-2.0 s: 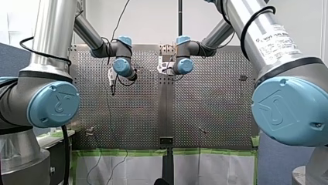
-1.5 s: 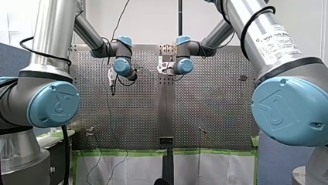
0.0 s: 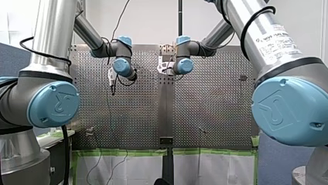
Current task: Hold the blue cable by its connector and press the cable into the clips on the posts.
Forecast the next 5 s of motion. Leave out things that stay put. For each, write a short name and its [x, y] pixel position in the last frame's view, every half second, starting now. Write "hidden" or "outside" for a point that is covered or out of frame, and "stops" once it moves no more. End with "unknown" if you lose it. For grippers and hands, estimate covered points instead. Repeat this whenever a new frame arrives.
robot's right gripper: [168, 71] [168, 71] [168, 71] [168, 71] [168, 71] [168, 71] [168, 71] [168, 71] [165, 75] [164, 78] [167, 68]

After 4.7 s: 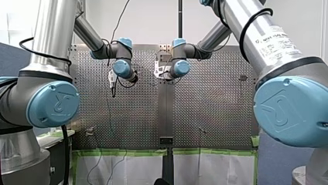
blue cable: [111, 124] [111, 123] [110, 123] [106, 119] [102, 114] [99, 110] [96, 107] [95, 103] [95, 99] [99, 95] [105, 92]
robot's left gripper: [135, 78] [137, 73] [138, 75] [142, 84] [146, 95] [151, 104] [157, 112] [165, 121] [168, 131] [171, 143] [177, 150]
robot's right gripper: [165, 77] [167, 61] [171, 69] [174, 85] [178, 101] [183, 109] [188, 122] [194, 132] [205, 136] [216, 135] [222, 132]

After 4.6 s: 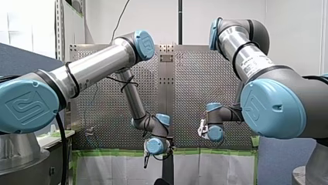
blue cable: [99, 94] [107, 92] [114, 90] [120, 90] [124, 90] [122, 91] [121, 92] [122, 92] [124, 91] stops
robot's left gripper: [171, 146] [179, 149] [184, 146] [187, 149] [196, 140] [191, 133] [189, 138] [193, 136] [192, 137] [189, 143] [192, 135]
robot's right gripper: [217, 134] [222, 132] [227, 139] [228, 131] [228, 130] [226, 130] [226, 124] [227, 124] [239, 125] [238, 124] [236, 123]

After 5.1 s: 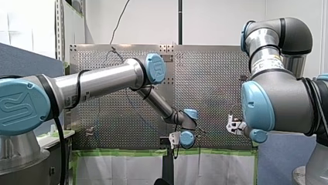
robot's left gripper: [192, 135] [192, 131] [192, 133] [192, 133] [192, 133] [192, 132] [187, 129] [183, 129] [183, 130] [186, 133] [189, 132]

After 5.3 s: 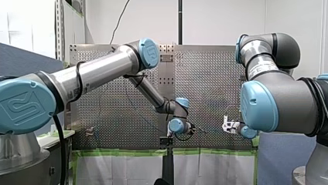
robot's left gripper: [193, 129] [194, 141] [200, 135] [205, 133] [205, 133] [204, 133] [201, 136] [200, 137] [200, 137] [199, 136] [195, 125]

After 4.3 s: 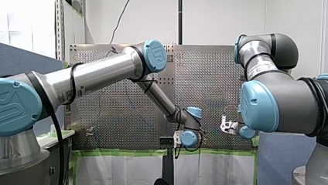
robot's left gripper: [199, 137] [198, 130] [193, 118] [191, 111] [187, 106] [183, 98] stops
robot's right gripper: [231, 125] [231, 125] [230, 126] [226, 123] [222, 114] [221, 102] stops

